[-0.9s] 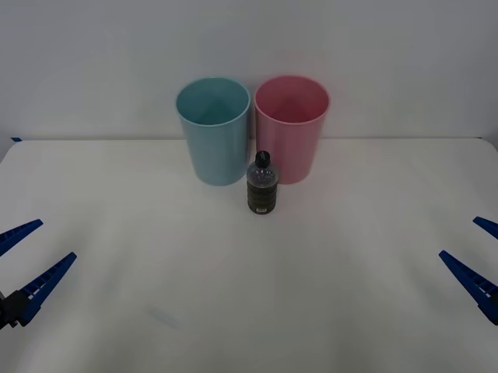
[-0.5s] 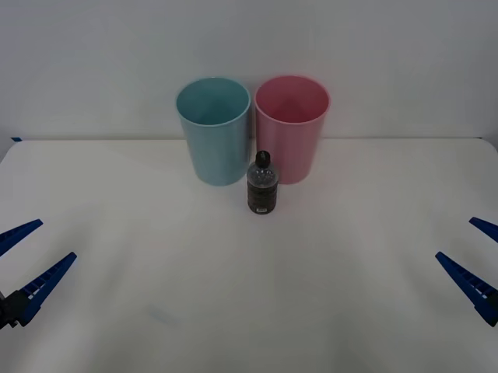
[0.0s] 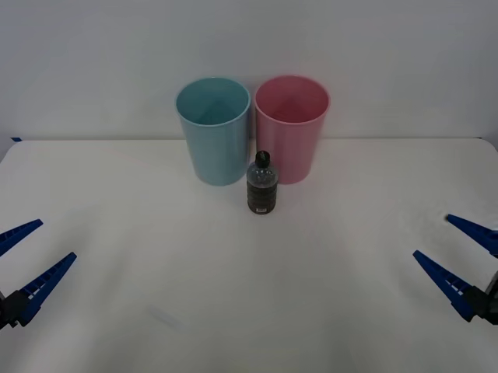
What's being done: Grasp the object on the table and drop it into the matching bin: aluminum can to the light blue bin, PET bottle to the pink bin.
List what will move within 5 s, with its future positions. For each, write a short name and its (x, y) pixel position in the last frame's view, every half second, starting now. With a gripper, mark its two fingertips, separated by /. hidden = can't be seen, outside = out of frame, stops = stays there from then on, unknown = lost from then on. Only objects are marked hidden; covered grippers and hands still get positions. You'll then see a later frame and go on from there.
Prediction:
robot's right gripper: (420, 254)/(448, 221) (380, 245)/(410, 211) (343, 232)/(376, 202) (316, 225)/(351, 199) (292, 216)/(326, 191) (272, 212)/(307, 188) (254, 205)/(288, 183) (245, 199)/(277, 178) (244, 197)/(276, 176) (256, 189)/(264, 184) (262, 190)/(269, 186)

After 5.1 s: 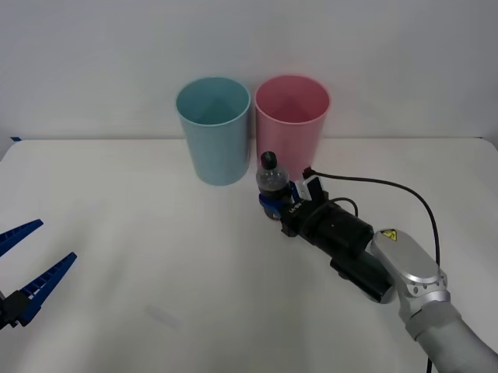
PET bottle with black cap and dark label: (273, 187) (297, 167) (321, 146) (320, 111) (315, 75) (310, 43) (298, 87) (287, 130) hidden hidden hidden
robot's right gripper: (267, 192)/(273, 188) (282, 190)/(289, 186) (302, 157)/(310, 153) (316, 110)/(323, 106) (314, 68)/(321, 65) (297, 51)/(304, 48) (288, 53)/(295, 50) (276, 57)/(306, 45) (282, 71)/(316, 56) (313, 109)/(346, 89) (351, 159)/(384, 128)

